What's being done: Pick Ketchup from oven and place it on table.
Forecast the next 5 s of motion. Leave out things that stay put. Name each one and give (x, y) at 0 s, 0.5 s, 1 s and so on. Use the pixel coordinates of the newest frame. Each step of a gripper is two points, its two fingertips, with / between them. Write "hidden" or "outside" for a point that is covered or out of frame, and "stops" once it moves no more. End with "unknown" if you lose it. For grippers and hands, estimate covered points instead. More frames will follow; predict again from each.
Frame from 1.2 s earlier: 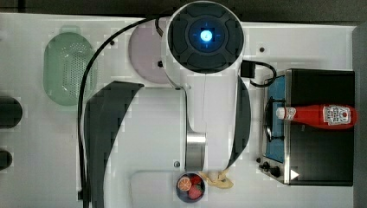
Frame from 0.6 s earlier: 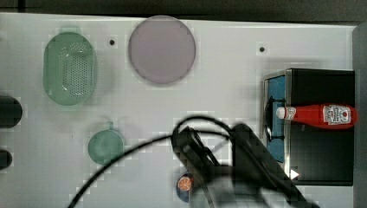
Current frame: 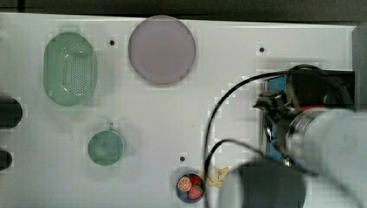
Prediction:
red ketchup bottle: (319, 116) (319, 116) (319, 116) (319, 116) (318, 118) (321, 116) (330, 112) (345, 107) (307, 98) hidden hidden
gripper: (284, 143)/(268, 106) (314, 142)/(307, 107) (340, 140)/(336, 106) (336, 126)/(338, 95) (330, 134)/(332, 106) (331, 129)/(333, 108) (334, 131)/(334, 108) outside (308, 105)/(298, 75) (201, 86)/(185, 65) (179, 109)/(164, 93)

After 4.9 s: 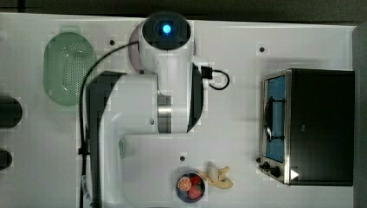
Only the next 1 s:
gripper: (175, 107)/(160, 92) (193, 113)/(181, 98) (209, 122)/(197, 106)

